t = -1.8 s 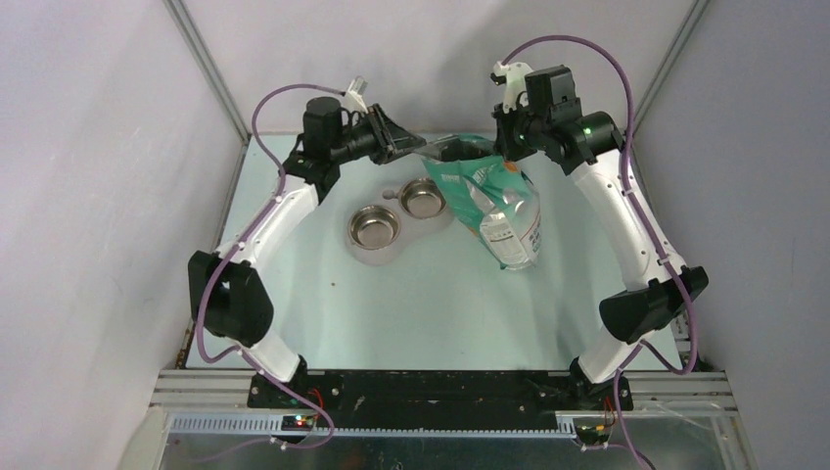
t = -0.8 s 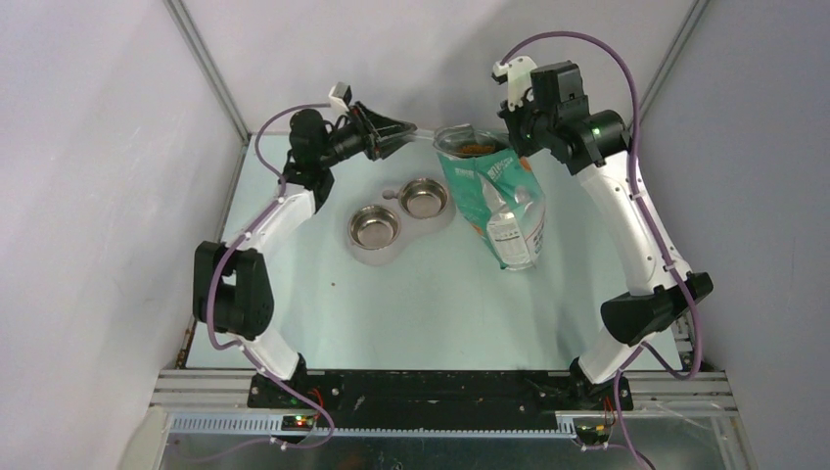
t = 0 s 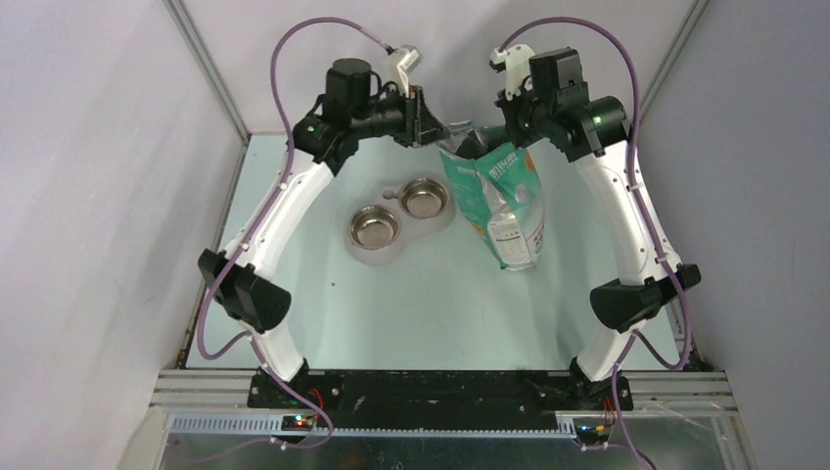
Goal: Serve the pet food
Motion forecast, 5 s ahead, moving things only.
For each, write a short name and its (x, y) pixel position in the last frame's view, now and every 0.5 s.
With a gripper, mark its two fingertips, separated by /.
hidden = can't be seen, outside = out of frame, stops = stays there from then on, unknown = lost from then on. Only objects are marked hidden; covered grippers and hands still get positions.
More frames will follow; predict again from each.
clear plastic scoop: (462, 138) hidden hidden hidden hidden (469, 153) (457, 145) (456, 143) (455, 143) (453, 140) (443, 124)
robot's left gripper: (443, 130)/(447, 132) (469, 159)/(474, 162) (475, 172)/(480, 176) (483, 179)/(488, 182) (467, 173)/(471, 175) (464, 159)/(469, 159) (434, 141)/(437, 137) (422, 133)/(424, 128) (417, 133)/(417, 128) (416, 134)/(415, 128) (415, 117)/(413, 113)
robot's right gripper: (507, 131)/(507, 131) (487, 140)/(487, 140) (483, 147)/(483, 147) (484, 158)/(484, 158) (479, 153)/(479, 153) (493, 151)/(493, 151) (498, 151)/(498, 151) (507, 148)/(507, 148) (509, 148)/(509, 148) stops

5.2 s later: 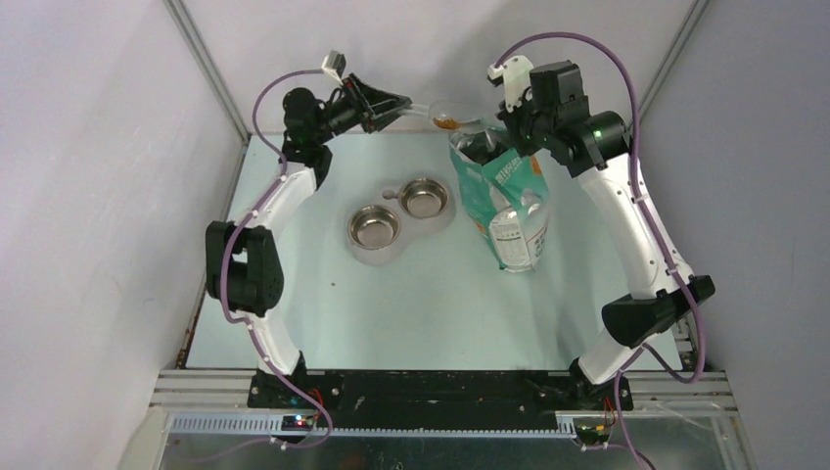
clear plastic scoop: (437, 114) (426, 121) (387, 137) (355, 187) (342, 212) (360, 170) (403, 77) (457, 136) (450, 163) hidden hidden
teal pet food bag: (502, 196) (502, 195) (507, 194) (510, 193) (513, 193) (511, 194) (504, 195) (497, 197) (490, 205) stops
robot's left gripper: (411, 104)/(411, 101) (406, 107)/(406, 103) (355, 128)/(354, 124) (319, 185)/(320, 181) (311, 202)/(314, 199) (330, 186)/(335, 185) (365, 66)/(371, 69) (439, 118)/(443, 121) (445, 144)/(451, 147) (451, 161)/(457, 162) (464, 169)/(470, 171)
robot's right gripper: (513, 136)/(513, 136) (513, 134)/(513, 134) (523, 132)/(523, 132) (530, 134)/(530, 134) (538, 136)/(538, 136) (541, 137)/(541, 137) (522, 131)/(522, 131) (498, 130)/(498, 130) (472, 151)/(472, 151) (472, 152)/(472, 152) (475, 167)/(475, 167)

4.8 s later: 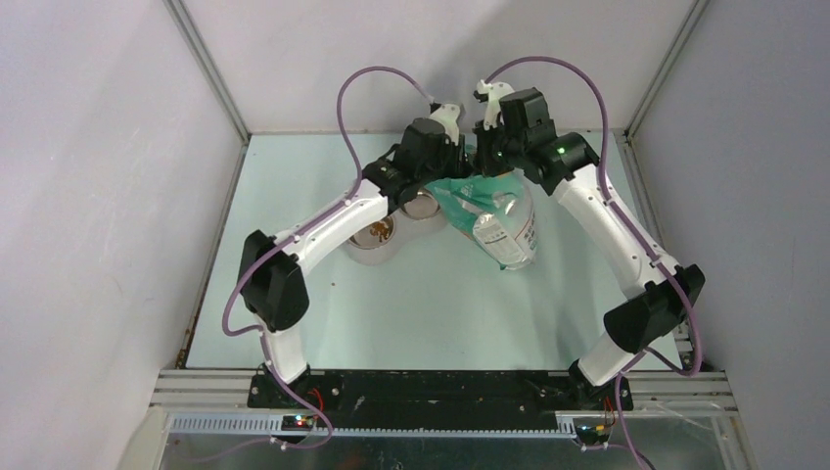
clear plastic scoop: hidden hidden hidden (456, 161) (452, 161) (455, 157) (463, 150) (465, 147) (459, 141) (440, 128) (423, 149)
teal pet food bag: (489, 209) (494, 209) (503, 214) (505, 212) (506, 212) (508, 210) (511, 207) (513, 206) stops
robot's left gripper: (462, 168)/(468, 170) (474, 175)/(479, 177) (467, 182)/(472, 181) (440, 163)/(443, 162) (418, 150)/(419, 147) (420, 146)/(420, 142) (424, 147)/(423, 142) (441, 141)/(441, 136) (431, 135)/(430, 130) (409, 113)/(407, 107) (374, 129)/(373, 124)
robot's right gripper: (474, 164)/(474, 164) (477, 170)/(477, 170) (482, 173)/(482, 173) (497, 170)/(497, 170) (509, 163)/(509, 163) (513, 159)/(513, 159) (516, 156)/(516, 156) (529, 151)/(529, 151) (528, 152)/(528, 152) (534, 150)/(534, 150) (538, 149)/(538, 149)

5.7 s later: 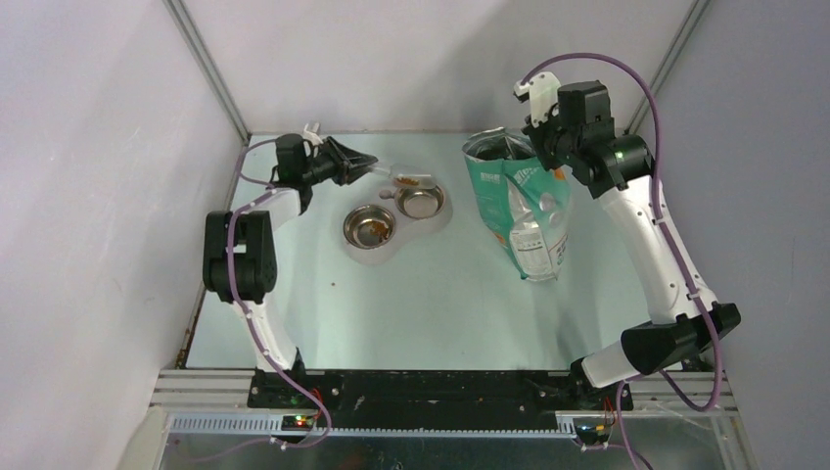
clear plastic scoop: (401, 177) (393, 183) (389, 158) (412, 116) (470, 106) (477, 133) (450, 101) (486, 184) (439, 129) (457, 122) (471, 153)
teal pet food bag: (520, 203) (522, 203) (524, 203) (524, 203) (522, 203) (527, 203) (548, 203) (544, 200) (541, 199) (529, 204) (523, 208)
robot's left gripper: (374, 163)/(375, 159) (366, 163)/(369, 161) (376, 148)/(381, 148) (384, 72)/(389, 73) (453, 83)/(457, 86) (465, 116)/(469, 118) (421, 74)/(426, 75) (479, 171)/(483, 171) (436, 118)/(441, 119) (437, 89)/(440, 91) (455, 131)/(458, 135)
robot's right gripper: (542, 146)/(542, 146) (544, 147)/(544, 147) (544, 145)/(544, 145) (541, 143)/(541, 143) (536, 141)/(536, 141) (539, 142)/(539, 142) (586, 147)/(586, 147) (563, 159)/(569, 158) (568, 142)/(568, 142) (526, 142)/(526, 142) (517, 151)/(517, 151)

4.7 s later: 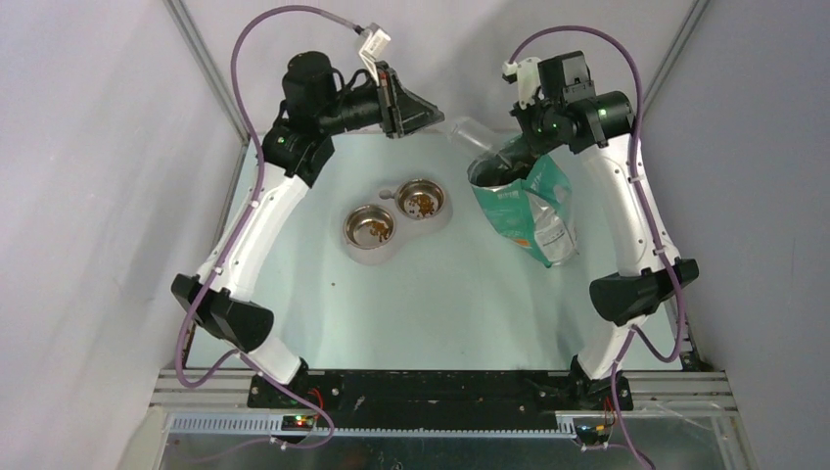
clear plastic scoop: (469, 135) (472, 164) (473, 186) hidden hidden hidden (475, 173) (475, 171) (475, 168) (479, 165) (479, 159)
robot's left gripper: (440, 111)/(443, 114) (466, 142)/(470, 145) (470, 176)/(475, 178) (477, 179)/(483, 182) (485, 185)/(490, 188) (475, 187)/(478, 186) (463, 172)/(465, 169) (440, 154)/(441, 150) (435, 154)/(435, 149) (450, 153)/(449, 147) (448, 144)/(447, 139)
robot's right gripper: (528, 144)/(528, 144) (513, 154)/(513, 154) (490, 160)/(490, 160) (477, 171)/(477, 171) (479, 175)/(479, 175) (476, 181)/(476, 181) (486, 176)/(486, 176) (507, 167)/(507, 167) (512, 170)/(512, 170) (523, 167)/(523, 167) (531, 165)/(531, 165)

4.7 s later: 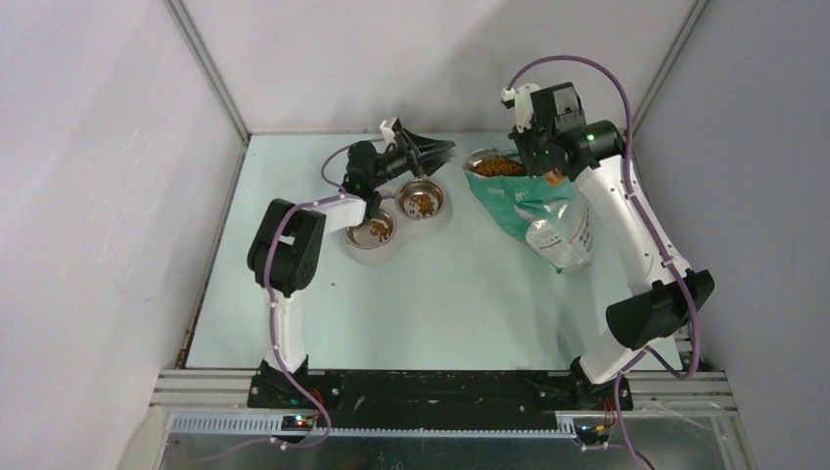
clear plastic scoop: (485, 162) (475, 156) (455, 142) (435, 142) (414, 144) (403, 159) (396, 171) (395, 188) (393, 189) (389, 185) (386, 180)
robot's left gripper: (454, 149)/(453, 144) (444, 141)/(443, 136) (421, 130)/(420, 125) (402, 131)/(400, 126) (381, 131)/(379, 127) (371, 145)/(370, 141) (366, 159)/(365, 155) (367, 172)/(367, 168) (369, 170)/(372, 167) (382, 169)/(386, 167) (386, 157)/(391, 157)
robot's right gripper: (531, 165)/(531, 165) (531, 164)/(531, 164) (536, 163)/(536, 163) (537, 164)/(537, 164) (537, 164)/(537, 164) (537, 163)/(537, 163) (538, 163)/(538, 163) (541, 162)/(541, 162) (542, 162)/(542, 162) (548, 162)/(548, 162) (550, 165)/(550, 165)

